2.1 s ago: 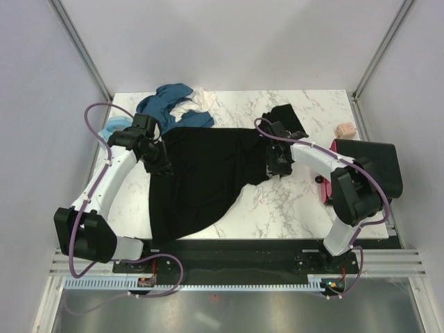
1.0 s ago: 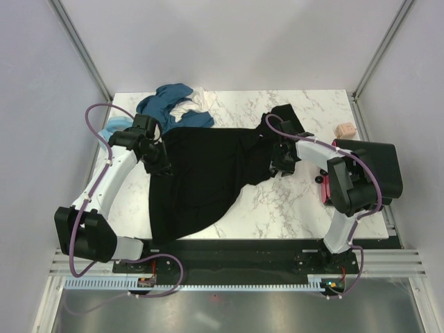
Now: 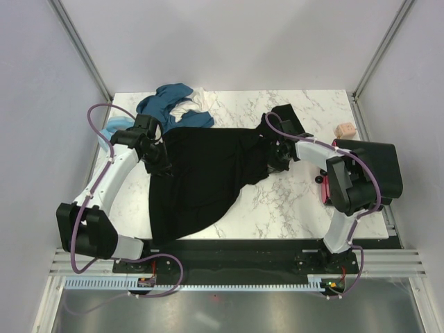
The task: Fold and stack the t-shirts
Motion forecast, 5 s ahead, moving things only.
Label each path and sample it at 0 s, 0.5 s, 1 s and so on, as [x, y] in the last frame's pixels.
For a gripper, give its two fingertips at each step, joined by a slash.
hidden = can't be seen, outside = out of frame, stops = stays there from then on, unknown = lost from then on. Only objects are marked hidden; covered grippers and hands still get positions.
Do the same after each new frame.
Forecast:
black t-shirt: [210, 168] [214, 169] [219, 172] [222, 175] [223, 176] stops
robot's left gripper: [168, 175]/[172, 174] [170, 174]/[174, 172] [171, 169]/[175, 168] [172, 169]/[176, 167] [172, 166]/[176, 165] [172, 163]/[176, 162] [174, 163]/[178, 161] [175, 154]/[179, 153] [183, 135]/[183, 135] [181, 137]/[181, 137] [175, 141]/[175, 141]
robot's right gripper: [268, 172]/[268, 172] [284, 161]/[284, 161] [303, 182]/[303, 182] [307, 205]/[307, 205] [317, 202]/[317, 202] [323, 202]/[327, 206] [305, 159]/[313, 162] [288, 135]/[290, 135] [283, 134]/[283, 134] stops

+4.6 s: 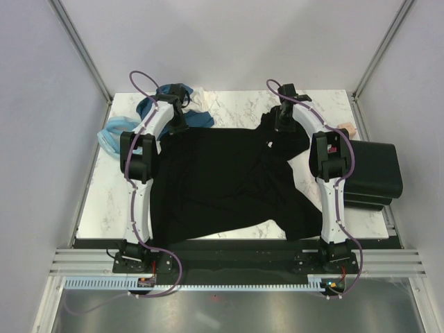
dark blue t-shirt: [171, 108] [172, 109] [175, 108] [175, 108] [173, 109] [172, 109] [171, 109] [168, 108] [165, 108] [163, 107] [149, 106]
cream white t-shirt: [194, 104] [194, 104] [194, 104] [194, 104] [194, 104] [194, 104] [194, 104] [193, 104] [193, 104] [193, 104] [182, 107]
robot's left gripper: [181, 138]/[181, 138] [172, 141]/[172, 141] [157, 138]/[157, 138] [158, 139]/[158, 139] [152, 136]/[152, 136] [151, 134]/[152, 133] [179, 90]/[183, 87] [207, 120]/[208, 119] [199, 121]/[199, 121] [185, 122]/[185, 122] [167, 122]/[167, 122]
robot's right gripper: [280, 136]/[280, 136] [280, 134]/[280, 134] [282, 129]/[282, 129] [265, 125]/[265, 125] [266, 130]/[271, 130] [269, 105]/[274, 106] [259, 130]/[263, 131] [264, 131]/[270, 131] stops

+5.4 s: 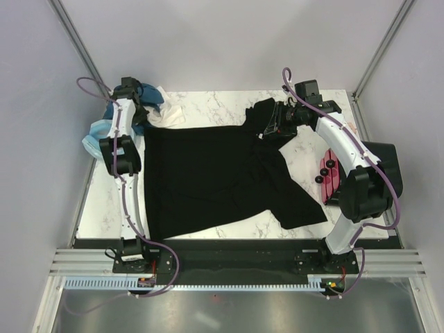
black t-shirt: [218, 174] [218, 174] [218, 174] [218, 174] [225, 174] stops
cream white t-shirt: [163, 112] [158, 113] [153, 113] stops
robot's left gripper: [144, 124]/[144, 124] [138, 119]/[140, 118] [194, 138]/[194, 138] [184, 158]/[184, 158] [176, 149]/[176, 149] [175, 129]/[175, 129] [173, 137]/[173, 137] [173, 137]/[173, 137] [168, 130]/[169, 129] [174, 165]/[174, 165] [175, 184]/[175, 184]
robot's right gripper: [265, 133]/[269, 134] [270, 131]/[277, 132] [270, 130]/[270, 130] [271, 136]/[271, 136] [286, 144]/[291, 145] [281, 112]/[288, 113] [282, 129]/[282, 129] [278, 128]/[278, 128] [272, 115]/[281, 116] [287, 147]/[287, 147] [285, 196]/[285, 196]

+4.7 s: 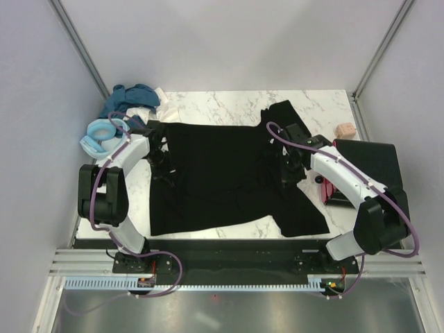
robot's left gripper: [173, 184]/[173, 184] [175, 192]/[175, 192] [175, 195]/[175, 195] [167, 193]/[167, 193] [168, 191]/[168, 191] [175, 182]/[175, 182] [177, 186]/[177, 186] [176, 186]/[176, 186] [173, 186]/[173, 186] [175, 183]/[175, 183] [174, 174]/[174, 174]
robot's right gripper: [284, 185]/[284, 185] [282, 203]/[282, 203] [287, 211]/[287, 211] [294, 216]/[294, 216] [288, 178]/[289, 178] [272, 184]/[276, 184] [270, 191]/[270, 191] [281, 195]/[281, 195] [293, 203]/[293, 203] [289, 183]/[296, 184] [276, 155]/[286, 155]

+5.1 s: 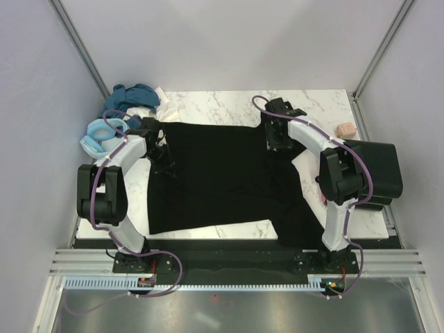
robot's left gripper: [174, 175]/[174, 175] [174, 175]/[174, 175] [174, 176]/[174, 176] [174, 176]/[174, 176] [175, 173]/[175, 173] [174, 163]/[174, 163] [176, 133]/[176, 133] [175, 131]/[175, 131] [179, 137]/[179, 137] [178, 133]/[178, 133] [167, 130]/[167, 130]
robot's right gripper: [272, 151]/[283, 150] [269, 148]/[279, 147] [274, 149]/[274, 149] [288, 145]/[288, 145] [303, 162]/[303, 162] [302, 163]/[311, 163] [287, 133]/[287, 133] [282, 132]/[282, 132] [273, 129]/[273, 129] [268, 125]/[268, 125] [269, 119]/[269, 119]

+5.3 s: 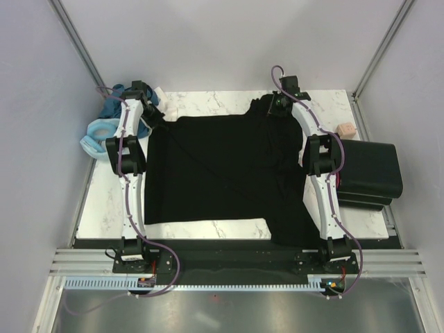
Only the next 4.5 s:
robot's left gripper: [168, 129]/[168, 129] [168, 128]/[168, 128] [175, 128]/[175, 128] [184, 135]/[184, 135] [184, 160]/[184, 160] [187, 177]/[187, 177] [186, 189]/[186, 189] [185, 191]/[185, 191] [185, 192]/[185, 192] [190, 178]/[190, 178]
robot's right gripper: [268, 116]/[268, 116] [264, 109]/[268, 110] [262, 99]/[267, 101] [275, 97]/[275, 97] [259, 114]/[259, 114] [263, 116]/[263, 116] [267, 116]/[267, 116] [267, 115]/[267, 115] [260, 114]/[266, 115] [292, 120]/[293, 120]

